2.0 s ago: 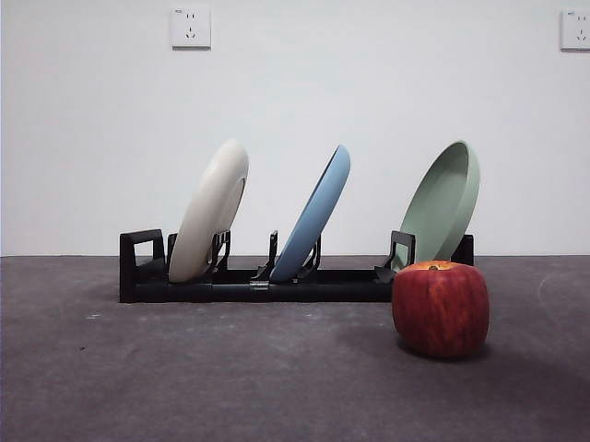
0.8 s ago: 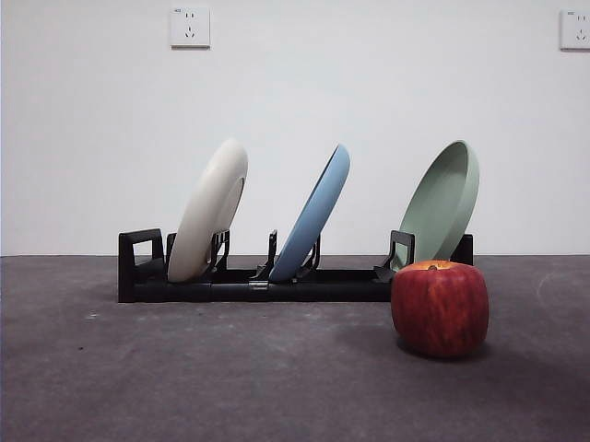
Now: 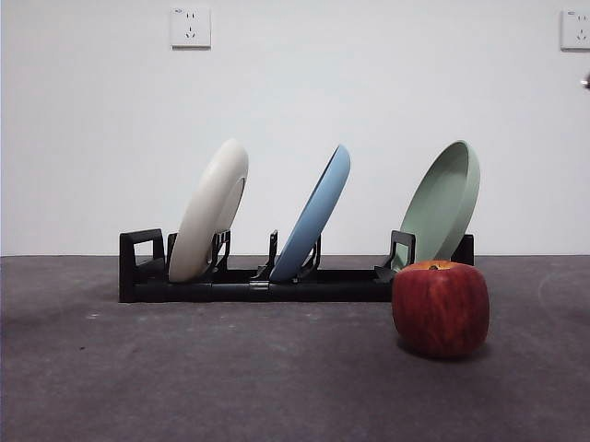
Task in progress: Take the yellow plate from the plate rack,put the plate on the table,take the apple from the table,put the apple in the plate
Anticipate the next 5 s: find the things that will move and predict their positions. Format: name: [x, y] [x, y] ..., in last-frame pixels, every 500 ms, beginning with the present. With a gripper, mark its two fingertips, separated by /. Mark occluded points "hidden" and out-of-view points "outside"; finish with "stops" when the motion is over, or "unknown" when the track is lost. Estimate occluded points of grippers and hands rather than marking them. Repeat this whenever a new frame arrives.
pale yellow plate: [208, 211] [208, 211] [208, 211] [208, 211] [209, 209] [204, 164] [182, 29] [183, 176] [203, 333] [204, 337] [204, 338]
left gripper: outside [74, 86]/[77, 80] [140, 102]/[172, 78] [190, 145]/[220, 125] [221, 149]/[240, 143] [235, 136]/[243, 138] outside [259, 152]/[268, 151] [280, 340]/[291, 335] [289, 214]/[339, 215] outside
right gripper: [583, 82]/[585, 87] [525, 77]/[528, 83] [480, 69]/[516, 93] [481, 71]/[516, 94] [483, 74]/[518, 96] [487, 79]/[522, 101] [487, 79]/[522, 101] [488, 80]/[523, 101] [485, 79]/[522, 102] [455, 71]/[510, 108] [403, 153]/[482, 171]

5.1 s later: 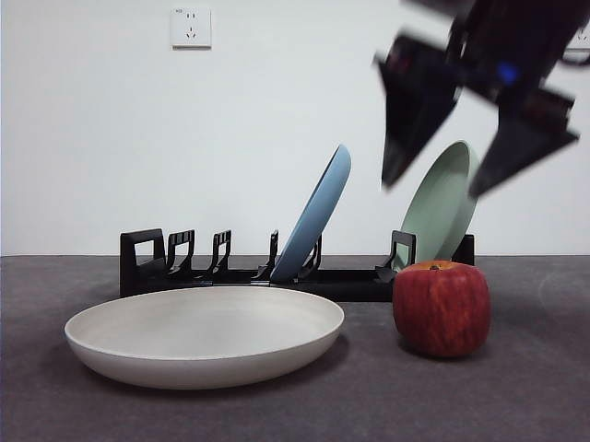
red apple: [441, 309] [445, 309] [375, 197] [253, 188] [207, 273] [207, 303] [198, 306] stops
right gripper: [385, 188]/[471, 196] [400, 309]/[482, 295] [330, 229]/[408, 225] [204, 220]/[287, 218] [158, 313]/[246, 300] [158, 347]/[246, 334] [146, 295]/[251, 287] [227, 108]/[297, 121] outside outside [561, 83]/[565, 91]

